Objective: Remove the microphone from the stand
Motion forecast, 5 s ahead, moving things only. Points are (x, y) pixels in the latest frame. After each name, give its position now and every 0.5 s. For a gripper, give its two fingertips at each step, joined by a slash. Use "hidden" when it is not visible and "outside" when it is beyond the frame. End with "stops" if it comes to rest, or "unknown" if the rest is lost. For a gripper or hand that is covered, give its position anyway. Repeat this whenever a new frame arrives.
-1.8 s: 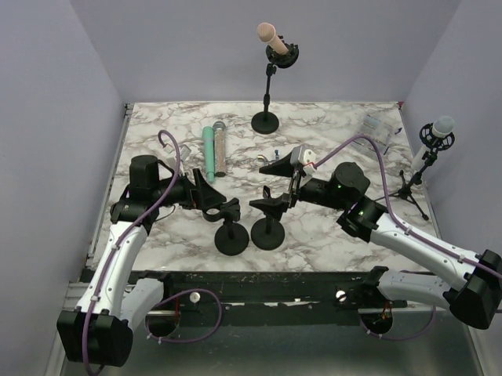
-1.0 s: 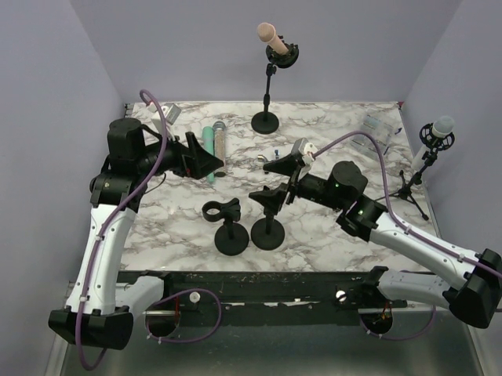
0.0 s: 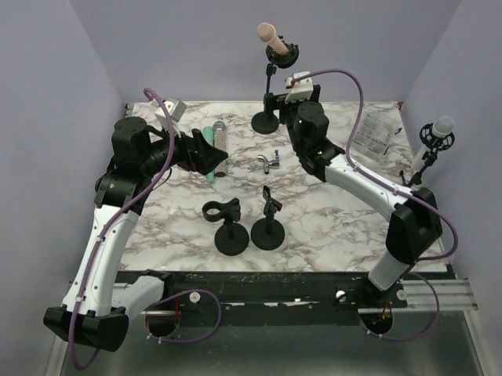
peach microphone: (274, 41) (274, 41) (274, 41) (274, 41) (273, 41) (271, 39) (272, 36) (273, 25) (278, 62) (272, 112) (258, 143)
robot's left gripper: (206, 144)/(228, 153) (207, 143)/(228, 152) (210, 145)/(231, 152) (212, 147)/(233, 152) (213, 147)/(233, 152) (214, 148)/(235, 153) (215, 148)/(235, 154) (212, 146)/(233, 152) (209, 144)/(231, 152) (217, 145)/(237, 156) (230, 154)/(247, 165)
robot's right gripper: (269, 97)/(300, 92) (263, 69)/(292, 62) (257, 54)/(286, 46) (263, 51)/(290, 41) (262, 45)/(284, 37) (266, 42)/(274, 38) (266, 39)/(276, 35) (261, 24)/(272, 20) (278, 59)/(289, 58) (261, 131)/(267, 132) (250, 144)/(253, 145)

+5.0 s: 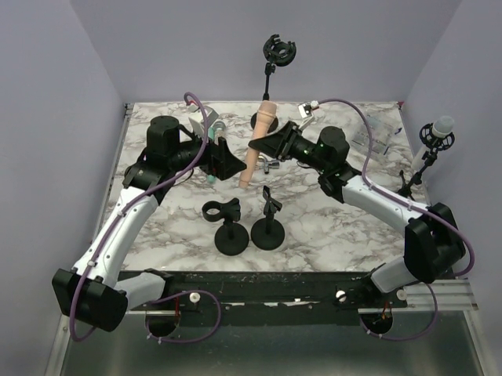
peach microphone: (258, 143) (248, 149) (239, 152) (222, 148) (201, 148) (199, 153) (200, 151) (206, 156) stops
mint green microphone: (209, 153) (209, 153) (209, 153) (209, 153) (209, 153) (210, 153) (213, 153) (221, 153) (229, 153) stops
glittery silver-headed microphone: (220, 148) (220, 148) (220, 148) (220, 148) (220, 148) (221, 148) (224, 148) (233, 148) (242, 148) (247, 149) (247, 149)
robot's left gripper: (230, 154)/(246, 165) (234, 160)/(246, 167) (238, 161)/(244, 165) (221, 155)/(229, 158) (196, 153)/(204, 152) (196, 161)/(202, 159) (198, 155)/(204, 153) (192, 157)/(204, 152) (192, 156)/(205, 150) (196, 135)/(210, 130) (214, 134)/(227, 131)
robot's right gripper: (250, 144)/(253, 145) (235, 155)/(238, 155) (235, 155)/(239, 155) (244, 149)/(258, 146) (278, 135)/(299, 129) (284, 138)/(306, 132) (287, 137)/(310, 132) (283, 138)/(305, 134) (281, 139)/(303, 135) (266, 137)/(289, 137) (270, 93)/(288, 106)

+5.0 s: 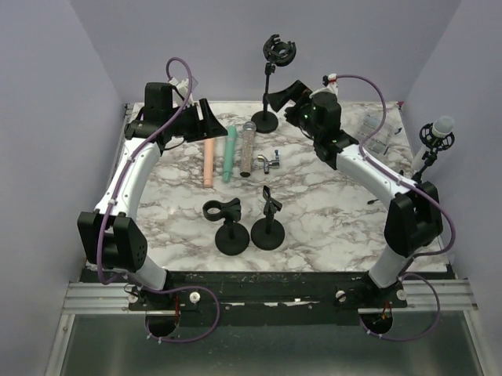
robot's right gripper: (270, 95)/(287, 108) (268, 59)/(281, 75) (266, 60)/(278, 75) (267, 66)/(275, 79) (264, 95)/(273, 108) (260, 97)/(273, 111) (264, 72)/(277, 86) (269, 61)/(279, 76) (270, 64)/(278, 78) (267, 79)/(275, 93) (262, 100)/(274, 113)

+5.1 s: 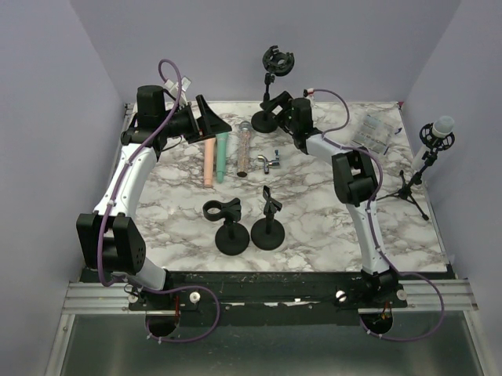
robot's left gripper: (215, 133)/(230, 127) (215, 133)/(230, 126) (215, 132)/(230, 126) (216, 133)/(230, 126) (215, 133)/(230, 126) (216, 133)/(230, 126) (216, 133)/(230, 126) (216, 133)/(230, 126) (216, 133)/(230, 126) (219, 134)/(233, 128) (235, 141)/(250, 138)
robot's right gripper: (261, 105)/(274, 118) (266, 76)/(278, 90) (268, 73)/(279, 88) (269, 76)/(277, 91) (269, 77)/(276, 92) (268, 76)/(276, 91) (266, 86)/(276, 100) (264, 87)/(277, 101) (266, 95)/(283, 107) (287, 115)/(311, 120) (355, 141)/(386, 152)

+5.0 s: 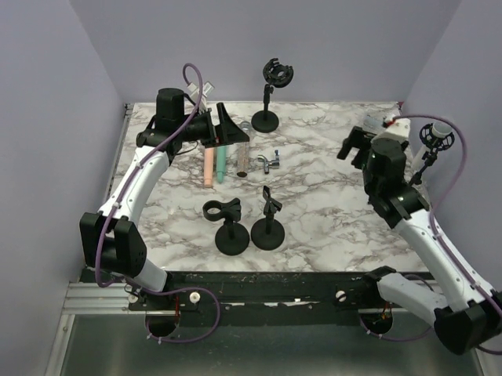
black tripod microphone stand: (420, 170) (420, 170) (419, 169) (417, 167) (412, 163) (410, 161) (410, 161) (409, 160) (396, 158) (362, 160) (327, 164)
white microphone: (432, 143) (432, 143) (432, 141) (431, 139) (429, 136) (428, 136) (428, 136) (427, 135) (412, 132) (370, 130) (325, 134)
robot's left gripper: (233, 140)/(248, 137) (239, 143)/(254, 140) (240, 146)/(255, 143) stops
robot's right gripper: (348, 140)/(378, 149) (386, 162)/(415, 179) (409, 166)/(436, 184) (405, 161)/(425, 174) (405, 162)/(413, 166) (383, 167)/(387, 169) (389, 171)/(408, 184) (390, 157)/(411, 170) (388, 157)/(394, 159) (347, 161)/(354, 161) (316, 168)/(321, 166)

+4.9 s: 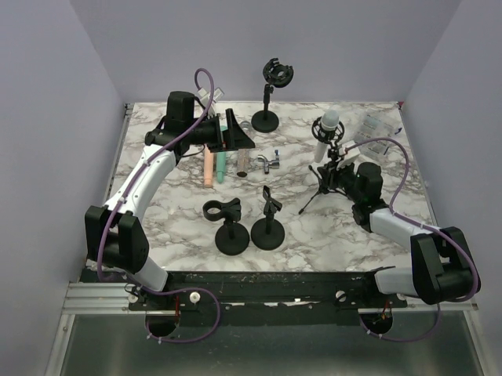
white microphone: (326, 133) (317, 138) (317, 138) (317, 138) (317, 138) (318, 139) (321, 121) (313, 98) (241, 113) (192, 153) (192, 166)
robot's left gripper: (239, 147)/(255, 144) (248, 147)/(264, 152) (277, 137)/(294, 158) (309, 114)/(332, 133) (316, 113)/(341, 125) (317, 121)/(334, 128) (320, 112)/(334, 117) (319, 84)/(334, 92) (235, 81)/(253, 88) (183, 139)/(197, 139) (191, 149)/(203, 148)
robot's right gripper: (318, 168)/(323, 165) (307, 178)/(320, 171) (328, 175)/(352, 175) (349, 178)/(369, 188) (353, 176)/(372, 188) (354, 176)/(372, 189) (354, 176)/(373, 189) (354, 176)/(373, 190) (353, 177)/(372, 191) stops

